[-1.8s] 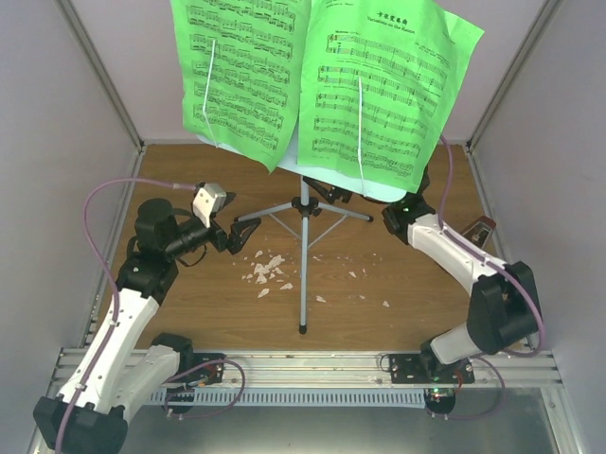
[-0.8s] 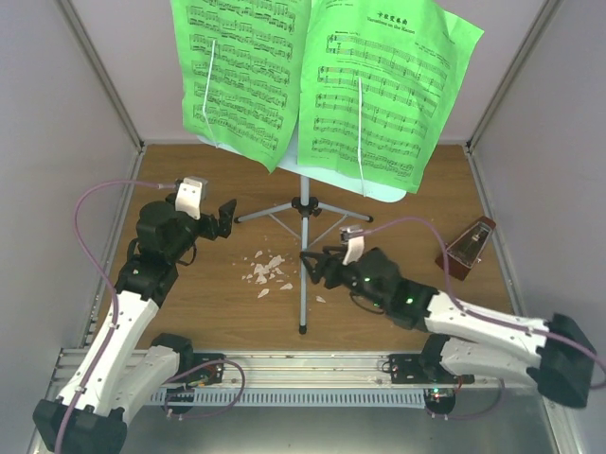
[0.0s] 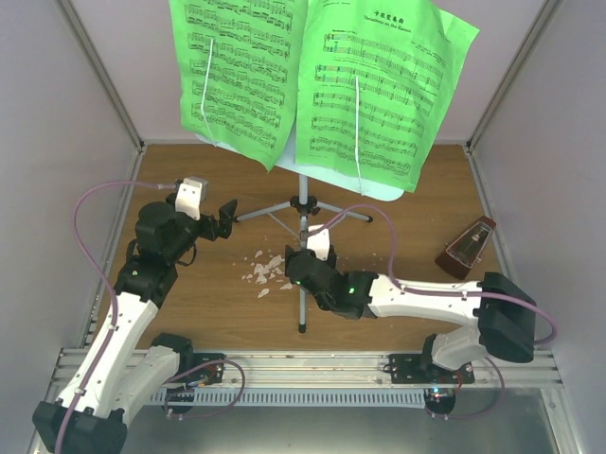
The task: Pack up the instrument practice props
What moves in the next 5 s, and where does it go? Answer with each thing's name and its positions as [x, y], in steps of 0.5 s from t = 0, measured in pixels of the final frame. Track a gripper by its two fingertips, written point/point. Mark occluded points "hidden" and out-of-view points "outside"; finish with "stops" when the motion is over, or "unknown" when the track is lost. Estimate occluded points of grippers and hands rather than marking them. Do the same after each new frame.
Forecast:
light blue music stand: [310, 126] [310, 123] [348, 97] [339, 92] [334, 88] stops
green sheet music page: [240, 75] [241, 73] [283, 65] [278, 67] stops
green sheet music title page: [376, 89] [375, 86] [421, 69] [416, 64] [413, 60] stops
robot's left gripper: [199, 191]/[236, 202] [199, 191]/[236, 202] [199, 191]/[236, 202] [199, 191]/[236, 202] [196, 190]/[233, 201] [192, 170]/[228, 181] [204, 141]/[224, 149] [210, 128]/[221, 135] [211, 123]/[222, 128] [219, 124]/[229, 129] [227, 124]/[235, 130]
robot's right gripper: [287, 247]/[313, 244] [300, 236]/[305, 236] [330, 214]/[335, 213] [333, 204]/[336, 202] [324, 207]/[343, 190] [335, 214]/[359, 191] [334, 172]/[351, 149] [317, 179]/[329, 156] [313, 183]/[324, 159] [310, 184]/[320, 160] [308, 183]/[319, 160]

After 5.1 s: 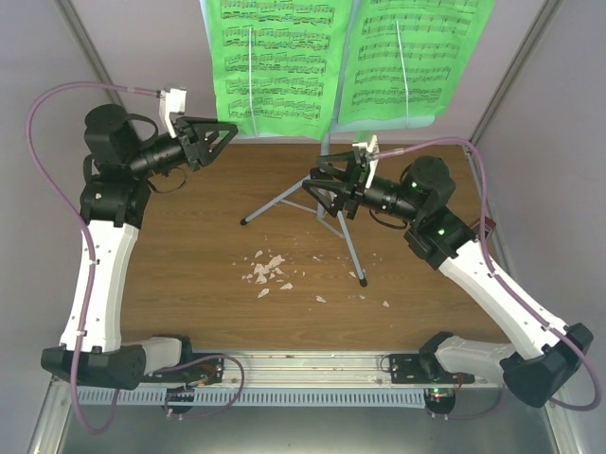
green sheet music page: [277, 66] [277, 66] [277, 66] [277, 66] [277, 66] [273, 66] [217, 66] [206, 138] [208, 196] [196, 216] [186, 232]
robot's left gripper: [228, 124]/[236, 129] [235, 123]/[240, 127] [236, 123]/[237, 123] [236, 123]/[237, 123] [236, 124]/[237, 124] [236, 124]/[236, 124] [200, 128]/[200, 128] [165, 167]/[166, 167] [198, 231]/[198, 231] [197, 257]/[197, 257] [190, 265]/[192, 261]
robot's right gripper: [304, 184]/[315, 161] [277, 150]/[289, 131] [258, 102]/[271, 92] [241, 91]/[250, 85] [238, 76]/[243, 73] [237, 77]/[238, 77] [236, 78]/[237, 77] [238, 79]/[239, 78] [240, 90]/[249, 82] [260, 99]/[276, 83] [263, 104]/[280, 83]

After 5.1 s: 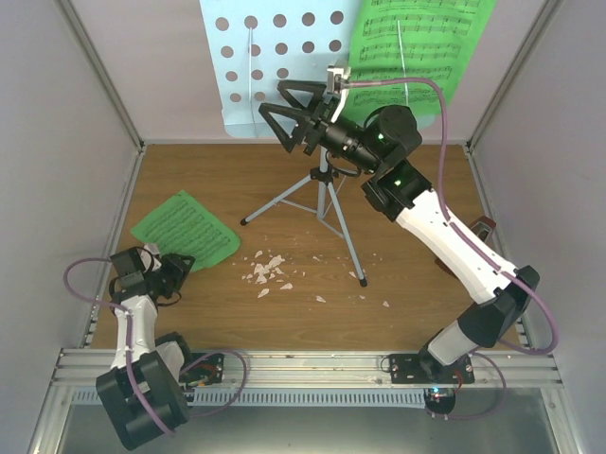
robot's left gripper: [187, 269]/[192, 258] [165, 267]/[179, 240] [130, 255]/[150, 226] [164, 206]/[192, 197] [157, 157]/[192, 162] [210, 132]/[233, 146] [289, 119]/[315, 139] [298, 110]/[330, 129] [309, 93]/[339, 104] [327, 96]/[350, 106] [342, 90]/[358, 98]
robot's right gripper: [263, 107]/[280, 86] [276, 124]/[292, 99] [327, 155]/[360, 137] [388, 196]/[421, 199] [441, 146]/[474, 150] [424, 126]/[446, 106] [403, 100]/[419, 85] [394, 88]/[403, 80] [401, 80]/[405, 77] stops

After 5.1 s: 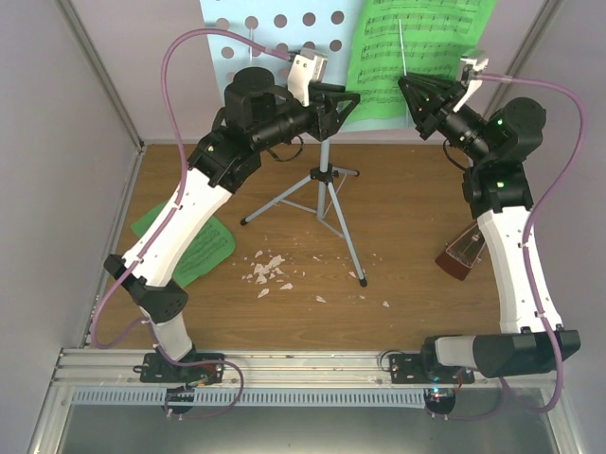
green sheet music title page: [415, 59] [417, 58] [414, 60] [372, 75] [322, 140] [297, 206] [269, 227] [237, 231] [204, 235] [207, 242] [208, 242]
robot's left gripper: [343, 90]/[359, 98] [356, 89]/[358, 90] [356, 89]/[357, 90] [317, 112]/[318, 113] [265, 196]/[265, 197] [265, 255]/[265, 255] [233, 259]/[234, 259] [208, 255]/[208, 254] [197, 257]/[199, 255] [174, 256]/[199, 235] [208, 229]/[237, 225]
robot's right gripper: [401, 80]/[404, 77] [402, 79]/[402, 79] [402, 85]/[403, 84] [404, 83]/[405, 83] [401, 87]/[409, 80] [395, 99]/[420, 83] [403, 121]/[440, 102] [400, 135]/[439, 119] [404, 138]/[445, 124] [406, 139]/[447, 126] [381, 192]/[411, 183]

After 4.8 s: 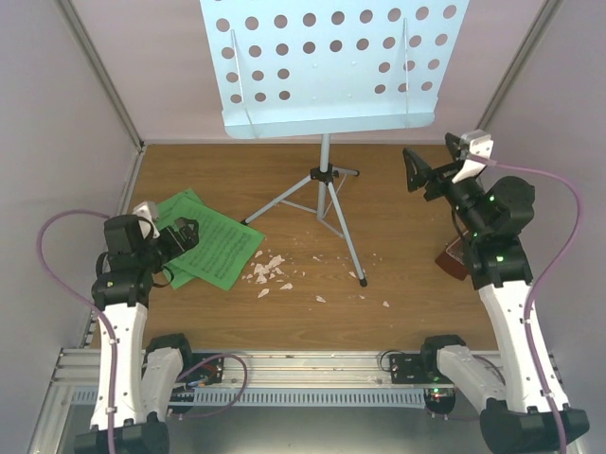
light blue music stand: [333, 87] [333, 87] [333, 87] [325, 89] [309, 95] [301, 97] stops
robot's left gripper: [168, 239]/[197, 223] [225, 202]/[256, 207] [225, 187]/[255, 195] [216, 193]/[248, 202] [215, 193]/[248, 202] [220, 194]/[252, 204] [221, 195]/[254, 206] [221, 195]/[255, 206] [227, 198]/[260, 210] stops
robot's right gripper: [405, 150]/[445, 136] [365, 233]/[386, 228] [344, 265]/[365, 259] [329, 268]/[352, 260] [295, 291]/[318, 276] [297, 283]/[321, 269] [336, 251]/[364, 247] [347, 214]/[369, 219] [330, 187]/[341, 194] [311, 188]/[316, 192] [307, 184]/[311, 187]

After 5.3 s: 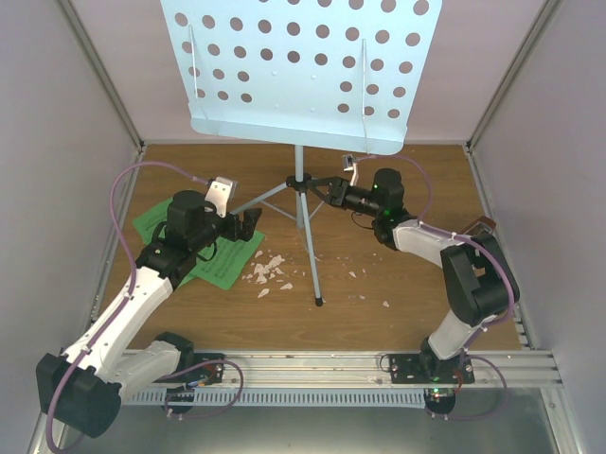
light blue music stand: [301, 97] [302, 98] [305, 101] [309, 103] [316, 104] [324, 104] [330, 102] [336, 101] stops
robot's right gripper: [307, 184]/[311, 186] [309, 185]/[311, 185] [311, 189]/[314, 188] [312, 192]/[315, 189] [317, 192]/[320, 188] [323, 192]/[326, 187] [337, 193]/[348, 180] [355, 200]/[387, 184] [349, 201]/[366, 207] [345, 180]/[344, 202] [337, 173]/[334, 194]

